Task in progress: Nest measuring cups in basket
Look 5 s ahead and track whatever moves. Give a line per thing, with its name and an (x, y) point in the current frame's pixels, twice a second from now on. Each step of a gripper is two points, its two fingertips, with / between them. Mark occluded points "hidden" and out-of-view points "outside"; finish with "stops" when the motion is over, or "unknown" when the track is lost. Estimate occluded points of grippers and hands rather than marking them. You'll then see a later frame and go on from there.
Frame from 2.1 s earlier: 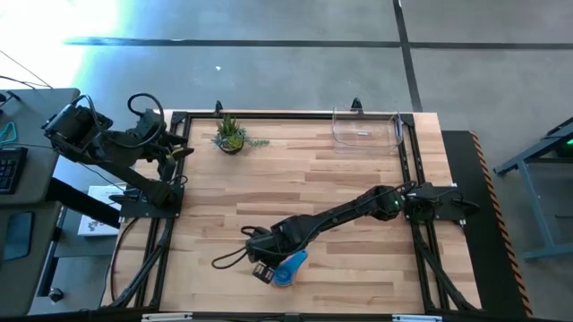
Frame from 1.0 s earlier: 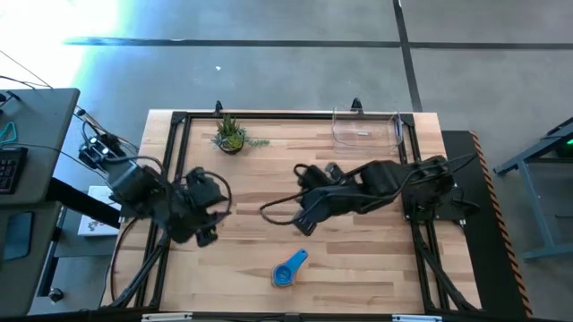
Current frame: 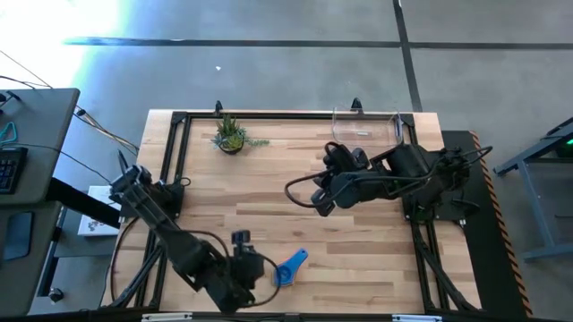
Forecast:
nested blue and orange measuring cups: (289, 268) (289, 268) (289, 268) (289, 268) (289, 268) (294, 264) (304, 255) (311, 249) stops
robot's left gripper: (262, 259)/(263, 271) (275, 286)/(272, 298) (273, 294)/(270, 306) (276, 291)/(272, 302) (273, 295)/(269, 306) (277, 287)/(274, 297) (287, 270)/(284, 281) (290, 264)/(287, 274) (284, 267)/(280, 278) (278, 237)/(274, 250) (274, 178)/(274, 190)
robot's right gripper: (315, 181)/(319, 177) (315, 180)/(319, 177) (315, 180)/(319, 177) (315, 180)/(319, 177) (315, 180)/(319, 177) (315, 180)/(319, 177) (316, 180)/(319, 177) (317, 180)/(321, 177) (319, 187)/(322, 184) (319, 179)/(323, 176) (321, 156)/(325, 152)

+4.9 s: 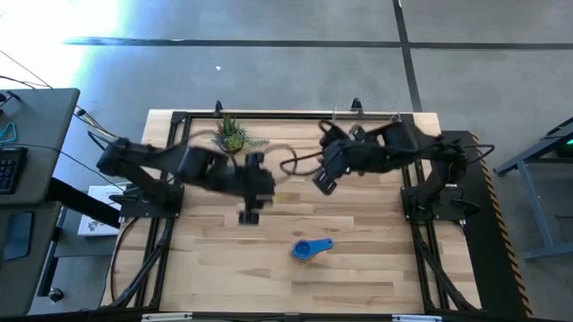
robot's left gripper: (275, 190)/(274, 202) (258, 159)/(260, 170) (238, 159)/(241, 168) (223, 162)/(224, 171) (218, 169)/(218, 178) (225, 179)/(225, 188) stops
robot's right gripper: (319, 161)/(323, 157) (334, 134)/(337, 130) (337, 122)/(340, 118) (336, 124)/(340, 121) (336, 124)/(340, 122) (335, 124)/(340, 122) (333, 130)/(338, 127) (325, 154)/(332, 144) (327, 185)/(331, 169) (333, 209)/(333, 192) (326, 232)/(324, 214)

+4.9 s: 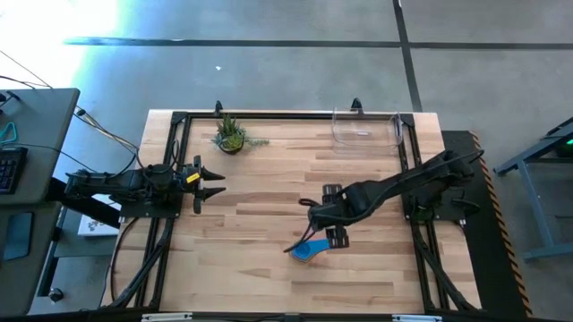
nested blue and orange measuring cups: (310, 249) (310, 249) (310, 249) (310, 249) (309, 249) (308, 248) (306, 247) (305, 245) (303, 243) (300, 239) (298, 233)
robot's right gripper: (327, 228)/(325, 210) (322, 246)/(319, 227) (318, 255)/(316, 236) (317, 256)/(315, 237) (317, 254)/(315, 236) (316, 253)/(315, 238) (315, 251)/(315, 240) (314, 248)/(315, 239) (313, 249)/(314, 241) (310, 245)/(312, 238) (307, 241)/(310, 234)

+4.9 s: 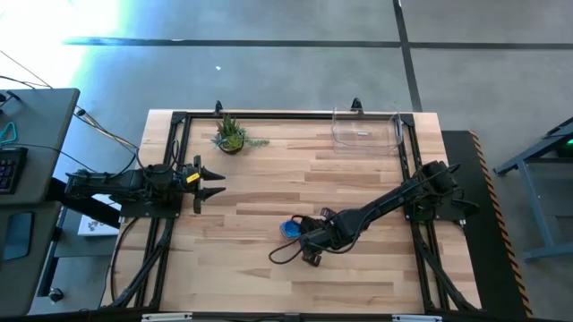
nested blue and orange measuring cups: (298, 234) (298, 229) (297, 224) (300, 213) (304, 200) (313, 181) (329, 155) (346, 127) (358, 123) stops
robot's right gripper: (307, 241)/(310, 234) (306, 238)/(309, 231) (304, 233)/(309, 227) (302, 223)/(307, 218) (304, 211)/(310, 207) (312, 193)/(318, 190) (328, 168)/(335, 165) (347, 141)/(354, 138) (359, 136)/(365, 133) stops

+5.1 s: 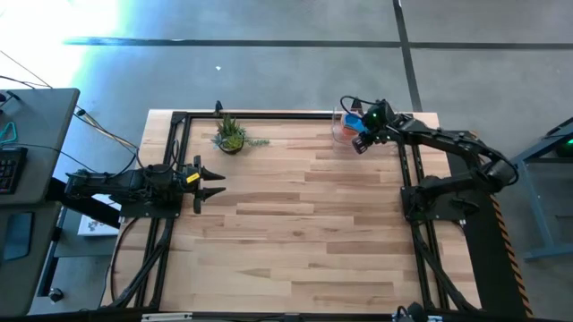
robot's right gripper: (359, 138)/(364, 134) (359, 141)/(364, 137) (357, 141)/(366, 135) (344, 133)/(353, 127) (311, 160)/(316, 148) (325, 176)/(326, 162) (355, 187)/(353, 173) (356, 194)/(354, 180) stops

